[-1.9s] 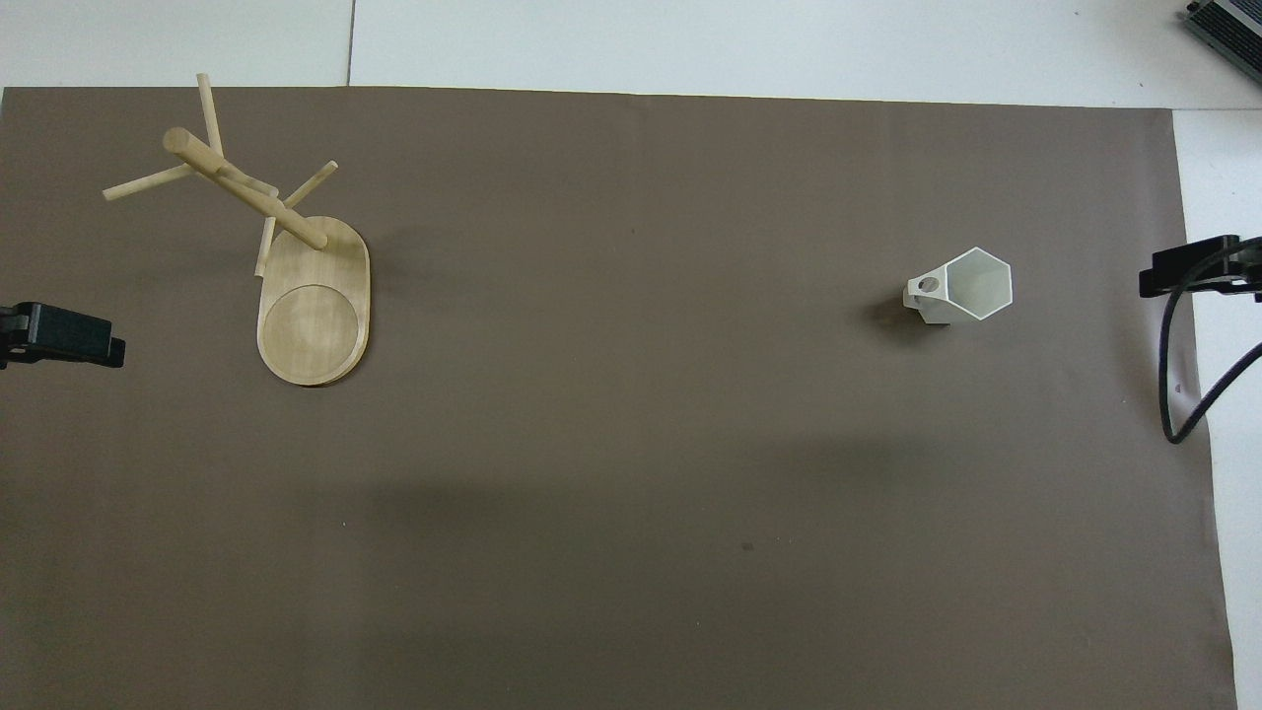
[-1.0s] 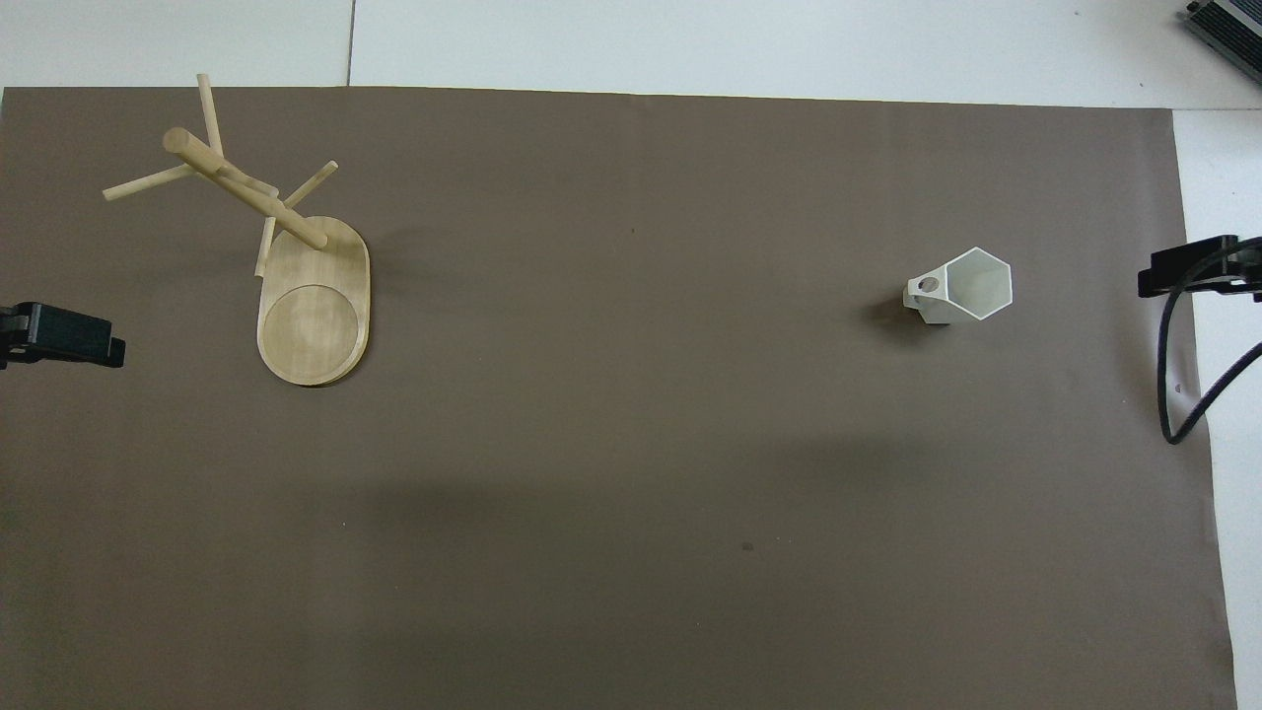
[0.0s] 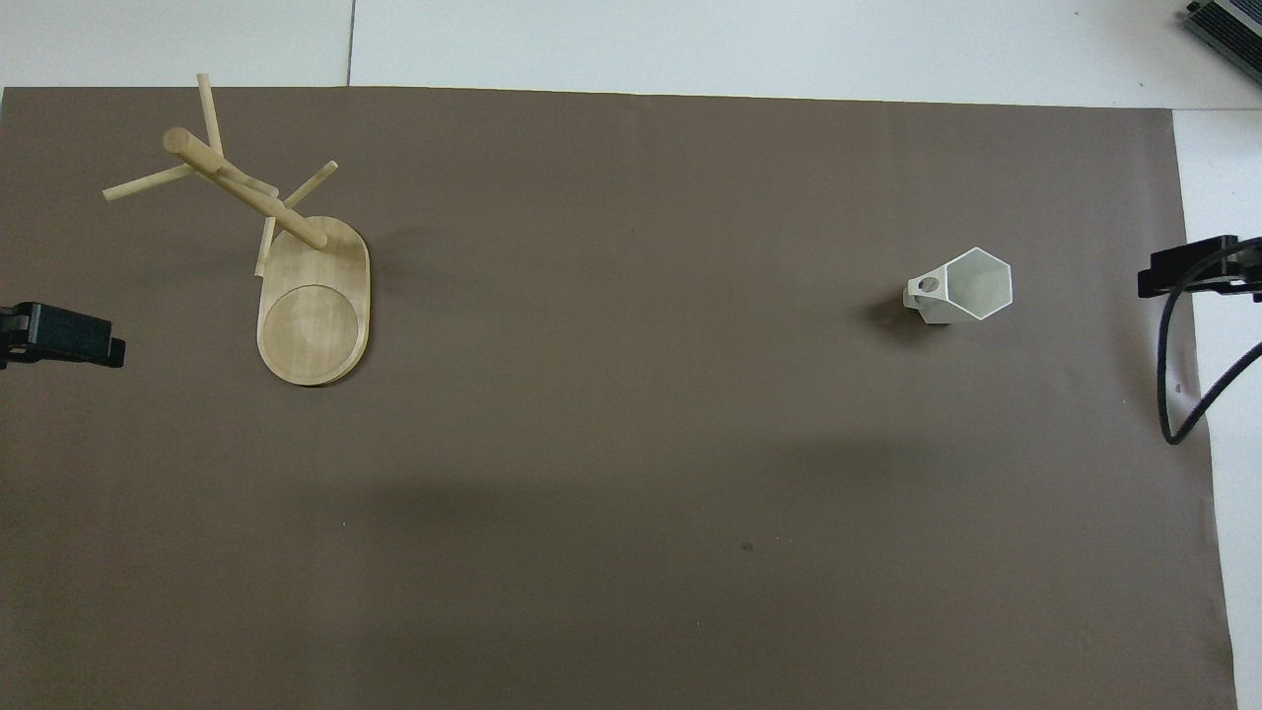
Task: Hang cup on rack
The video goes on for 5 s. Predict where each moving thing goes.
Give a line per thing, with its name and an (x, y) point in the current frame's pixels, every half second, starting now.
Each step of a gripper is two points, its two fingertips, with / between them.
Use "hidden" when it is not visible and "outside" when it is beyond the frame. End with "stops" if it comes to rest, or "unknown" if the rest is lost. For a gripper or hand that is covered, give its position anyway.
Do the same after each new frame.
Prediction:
robot's right gripper: (1256, 289)/(1148, 285) (1249, 296)/(1143, 291) (1224, 296)/(1123, 291) (1139, 287)/(1052, 283) (1089, 272)/(1010, 270) (1066, 284)/(990, 282) (1054, 284)/(980, 283) (1039, 288)/(969, 286) (1020, 288)/(981, 287) (1006, 287)/(992, 287) (1000, 284)/(997, 284)

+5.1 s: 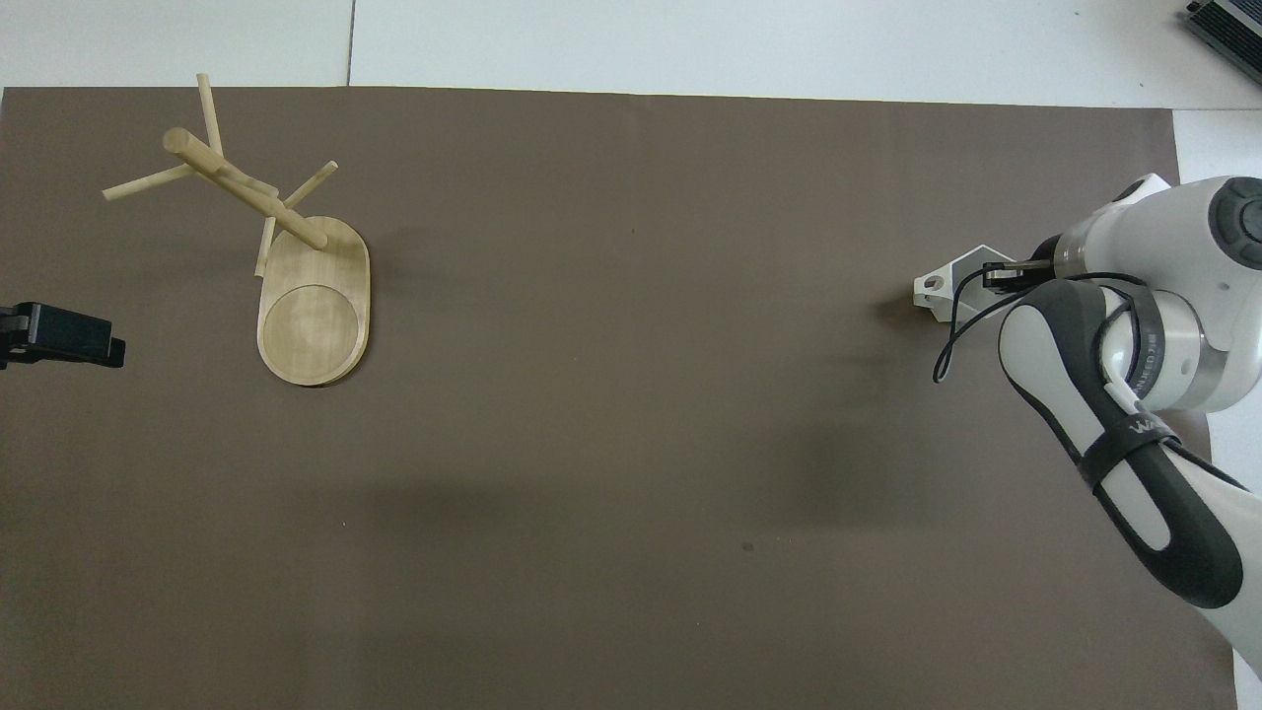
white hexagonal cup: (968, 286) (957, 282) (900, 278) (787, 289) (680, 304) (593, 314) (495, 317) (440, 343) (413, 367) (405, 374) (404, 375)
robot's left gripper: (109, 352)/outside (109, 352)/outside (110, 354)/outside (144, 395)/(27, 423) (199, 436)/(92, 504) (260, 438)/(200, 544) (242, 373)/(238, 479) (277, 333)/(287, 429) (315, 325)/(320, 421) (347, 326)/(350, 424) (367, 338)/(369, 434)
robot's right gripper: (1000, 285)/(996, 284) (990, 280)/(987, 280) (934, 281)/(931, 281) (814, 292)/(811, 291) (716, 307)/(713, 306) (631, 324)/(628, 323) (527, 326)/(524, 324) (488, 348)/(484, 346) (454, 380)/(450, 379) stops

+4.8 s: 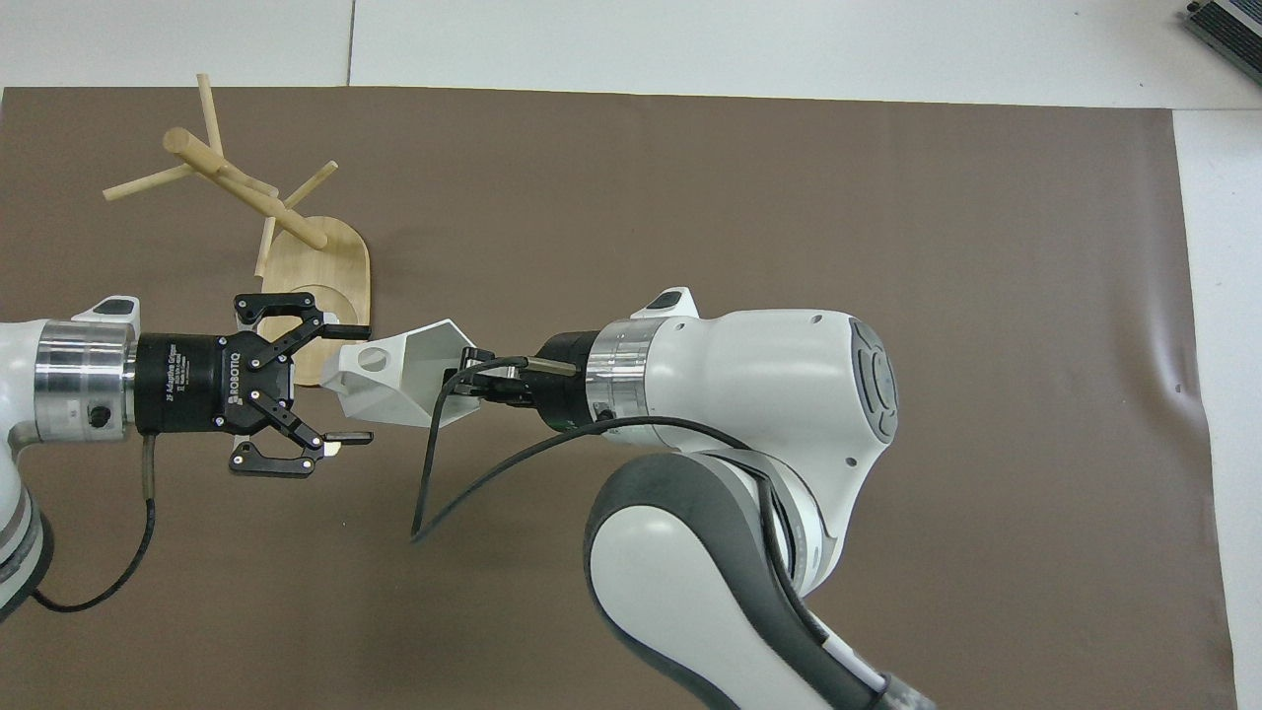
white hexagonal cup: (404, 375) (404, 375) (406, 375) (406, 373) (406, 374) (407, 380) (401, 386) (374, 366) (335, 295) (345, 267) (321, 233)
robot's left gripper: (366, 336)/(368, 432) (367, 338)/(368, 434) (377, 354)/(378, 421) (377, 351)/(378, 420) (378, 351)/(378, 420) (377, 354)/(377, 423) (369, 363)/(368, 431) (328, 358)/(336, 418) (284, 307)/(311, 355) (299, 283)/(332, 325) (277, 258)/(317, 294)
robot's right gripper: (451, 382)/(447, 381) (451, 382)/(447, 381) (452, 381)/(449, 380) (458, 383)/(440, 378) (494, 390)/(420, 369) (513, 376)/(438, 351) (642, 291)/(575, 262) (807, 257)/(733, 245) (950, 245)/(867, 252) (1057, 238)/(971, 243) (1106, 271)/(1015, 273)

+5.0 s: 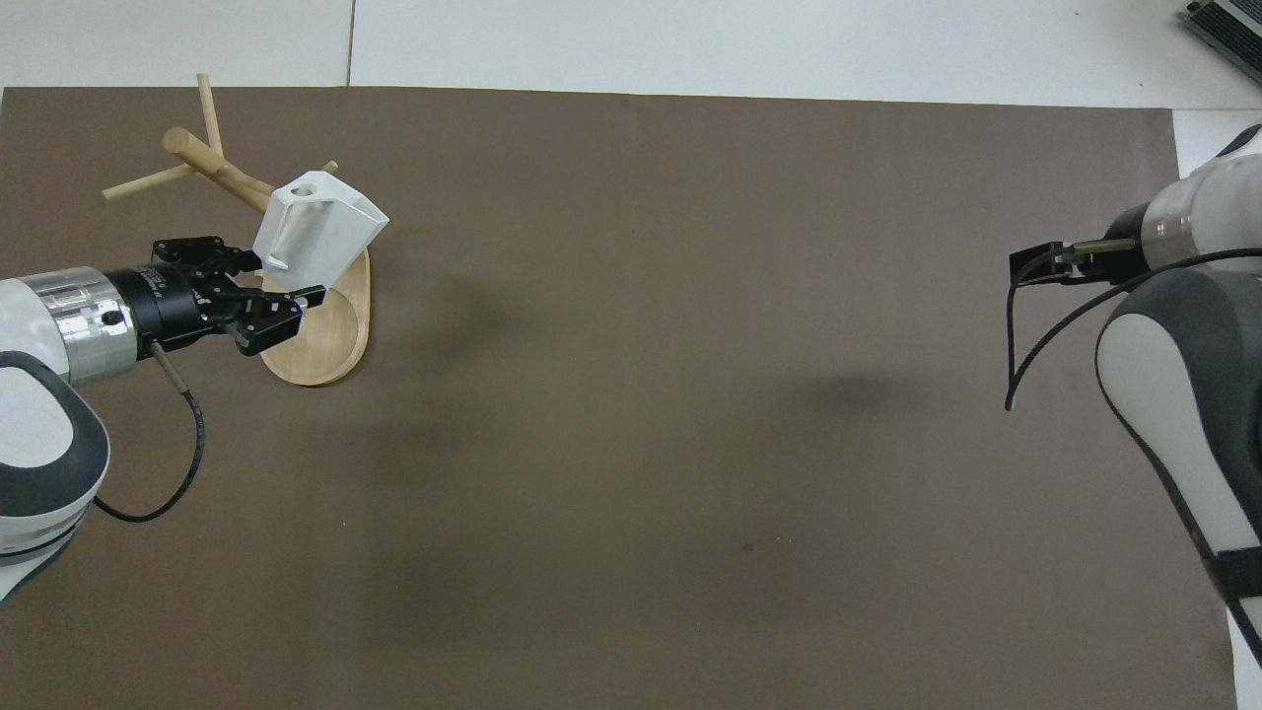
white hexagonal cup: (319, 231) (308, 215) (298, 204) (287, 197) stops
robot's left gripper: (276, 256)/(316, 291) (268, 245)/(310, 275) (260, 238)/(304, 263) (253, 235)/(297, 256) (245, 233)/(298, 256) (241, 237)/(303, 265) (197, 252)/(257, 302) (136, 244)/(189, 325) (100, 214)/(93, 320) (118, 241)/(37, 305) (103, 311)/outside
robot's right gripper: (1108, 273)/(1017, 275) (1155, 306)/(1057, 301) (1184, 314)/(1083, 302) (1209, 317)/(1110, 297) (1214, 310)/(1114, 295) stops

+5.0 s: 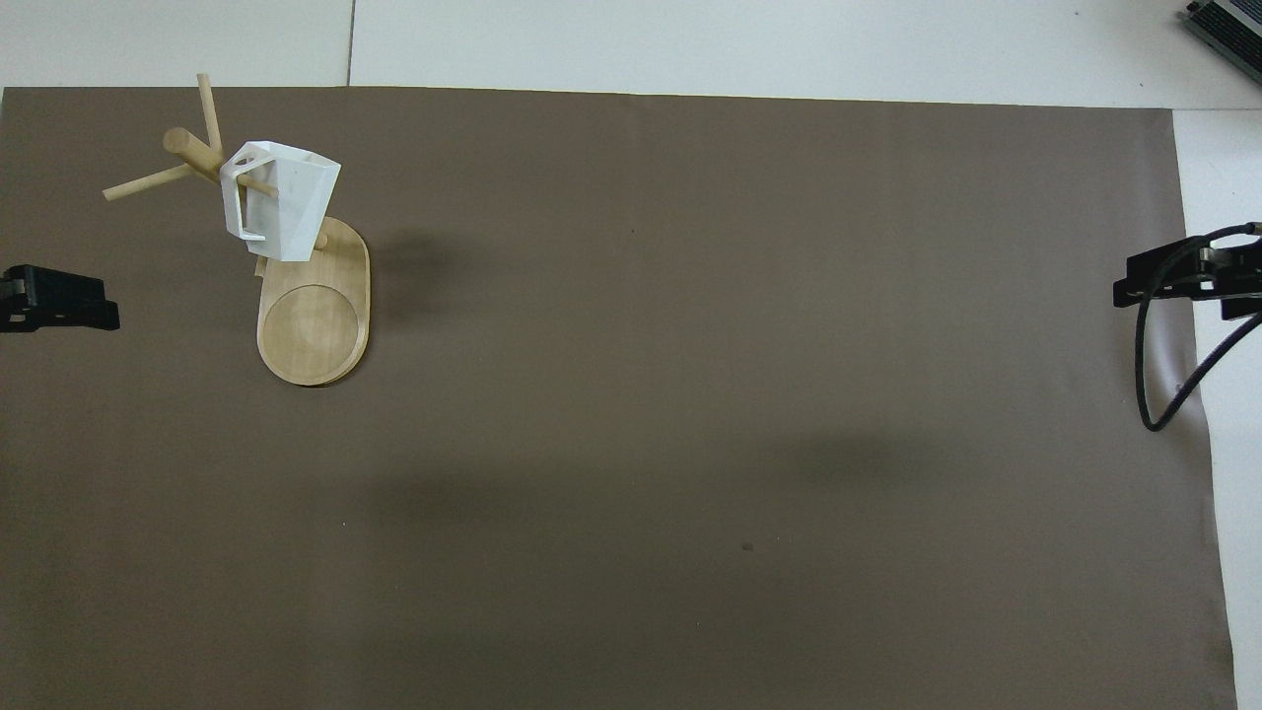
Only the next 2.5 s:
robot's left gripper: (104, 314)/outside (117, 322)/(2, 339) (127, 346)/(7, 359) stops

